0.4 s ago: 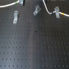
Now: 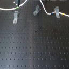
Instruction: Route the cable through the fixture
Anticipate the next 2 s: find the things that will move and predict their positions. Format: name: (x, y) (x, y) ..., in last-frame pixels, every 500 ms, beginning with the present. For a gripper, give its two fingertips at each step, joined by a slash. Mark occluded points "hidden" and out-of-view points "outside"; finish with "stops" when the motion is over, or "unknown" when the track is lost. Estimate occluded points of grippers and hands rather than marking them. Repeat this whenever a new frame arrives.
white cable with colored bands: (41, 2) (38, 3) (38, 3) (37, 4) (36, 6)
robot gripper: outside outside (35, 1)/(36, 1) (35, 4)/(36, 3) (34, 7)/(35, 5)

